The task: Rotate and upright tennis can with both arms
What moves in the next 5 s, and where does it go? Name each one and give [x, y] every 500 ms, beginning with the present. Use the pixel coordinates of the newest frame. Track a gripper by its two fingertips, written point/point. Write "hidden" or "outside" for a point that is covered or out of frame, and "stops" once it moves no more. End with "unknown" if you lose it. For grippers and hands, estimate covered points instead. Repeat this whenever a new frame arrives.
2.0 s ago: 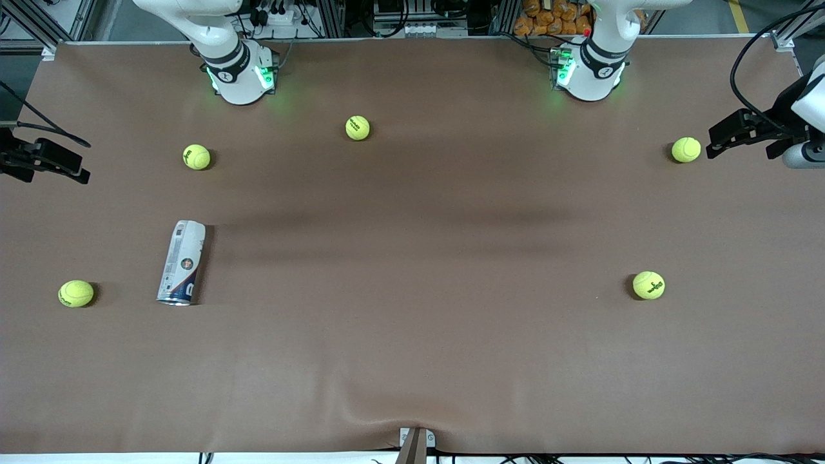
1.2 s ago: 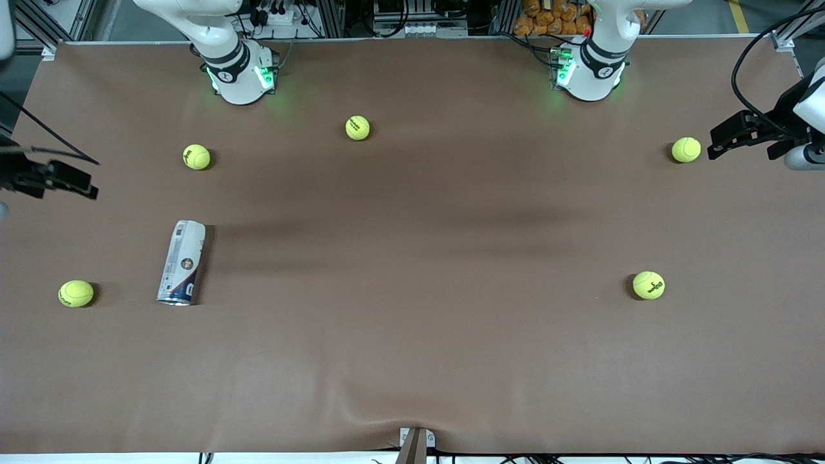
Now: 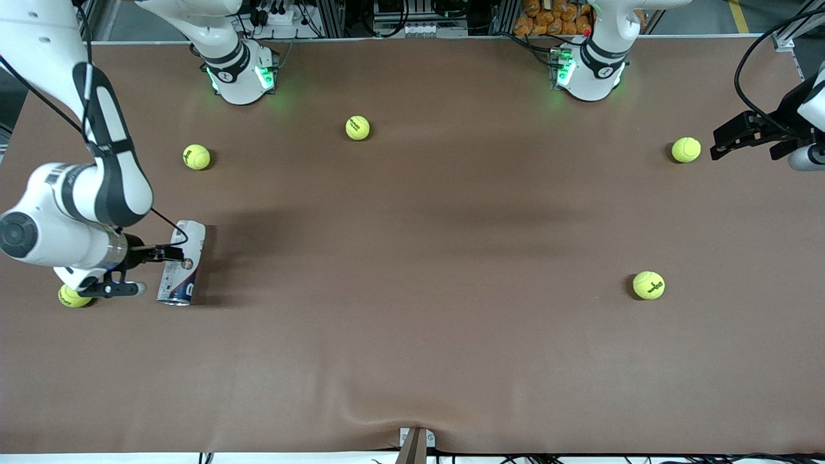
white and blue tennis can: [182, 263] [182, 263] [182, 263] [183, 263] [182, 264] [181, 268] [221, 268] [282, 265] [341, 256] [385, 237] [403, 231]
robot's right gripper: [144, 259]/[179, 257] [161, 261]/[193, 259] [168, 258]/[200, 257] [167, 265]/[199, 263] [169, 267]/[198, 265] [169, 272]/[194, 268] [184, 289]/[206, 275] [251, 289]/[266, 265] [334, 268]/[341, 238] [386, 252]/[387, 224] [406, 248]/[404, 218]

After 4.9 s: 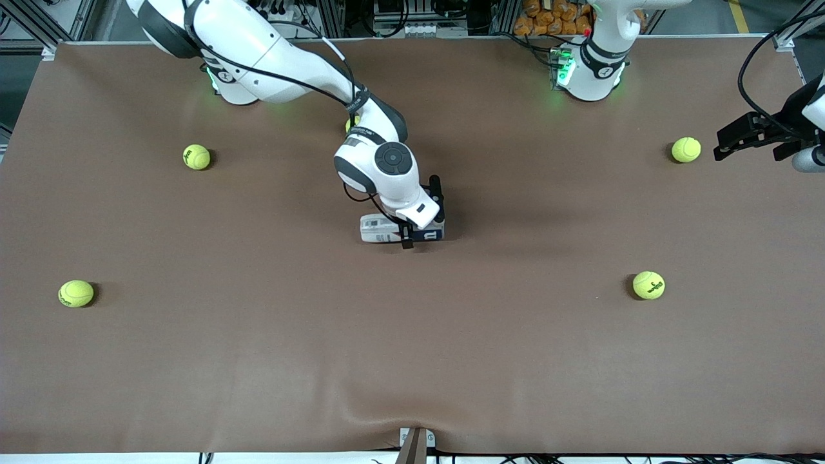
robot's left gripper: [718, 156]/[773, 156] [718, 157]/[773, 156] [709, 160]/[762, 160] [654, 180]/[694, 184] [611, 200]/[644, 205] [560, 223]/[587, 232] [521, 239]/[536, 247] [491, 239]/[499, 248] [461, 245]/[468, 250] [453, 243]/[461, 246] [436, 238]/[444, 241]
robot's right gripper: [408, 244]/[405, 217] [404, 247]/[402, 215] [379, 226]/[385, 190] [274, 240]/[308, 213] [159, 248]/[203, 235] [71, 194]/[119, 190] [51, 160]/[100, 160] [9, 139]/[61, 142] outside/[42, 152] outside/[46, 156] outside/[54, 138]

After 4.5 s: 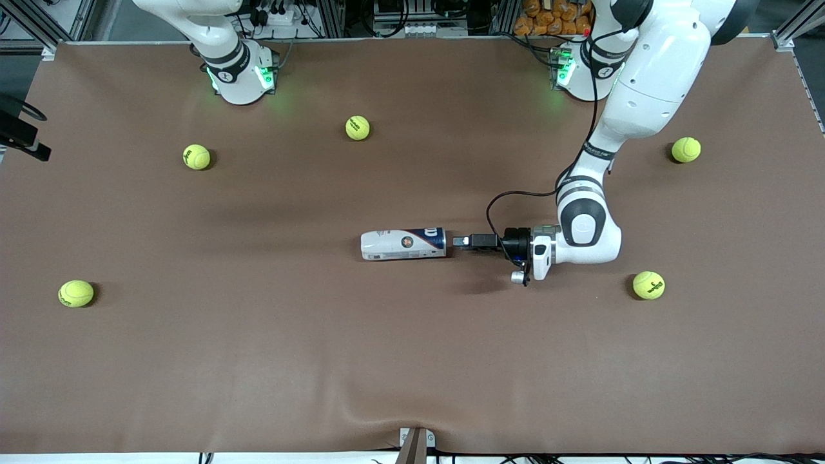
white and blue tennis can: [404, 244] [404, 244] [404, 244] [400, 246] [398, 245] [403, 243] [411, 240] [414, 233] [417, 219] [419, 209] [420, 206]
robot's left gripper: [453, 242]/[461, 246] [434, 238]/[443, 240] [433, 240]/[437, 241] [432, 243]/[432, 244] [420, 243]/[420, 243] [422, 243]/[423, 243] [419, 239]/[421, 238] [414, 232]/[416, 232] [404, 211]/[406, 211] [410, 201]/[412, 200] [404, 197]/[406, 196]
robot's right gripper: outside/[47, 155] outside/[54, 138] outside/[51, 140] outside/[49, 147] outside/[49, 144] outside/[52, 141] outside/[54, 140] outside/[54, 141] outside/[51, 141] outside/[52, 143] outside/[47, 148]

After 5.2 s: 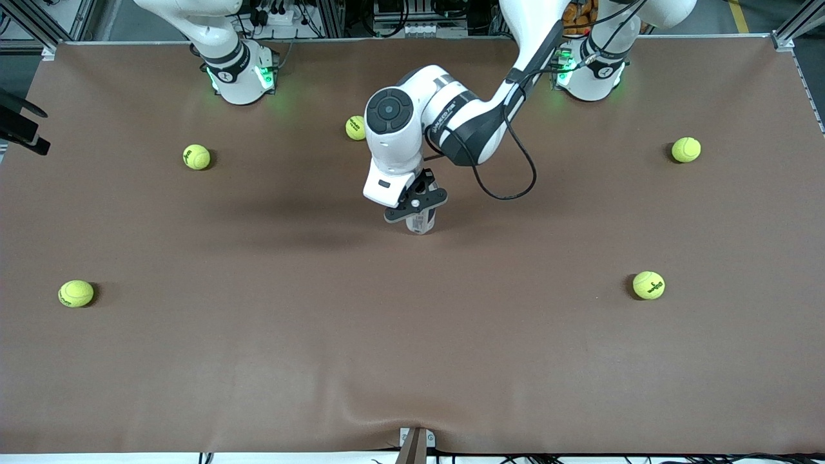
robot's left gripper: [406, 199]/[408, 198] [402, 201]/[411, 197] [393, 203]/[416, 194] [389, 209]/[426, 195] [426, 236]/[465, 218] [471, 259]/[510, 241] [520, 272]/[557, 252] [566, 246]/[610, 229] [622, 176]/[676, 162] [709, 155]/[763, 144] [720, 165]/[772, 156]
robot's right gripper: outside/[46, 149] outside/[47, 150] outside/[47, 150] outside/[47, 150] outside/[47, 151] outside/[53, 154] [21, 156]/[79, 156] [18, 155]/[76, 156] stops

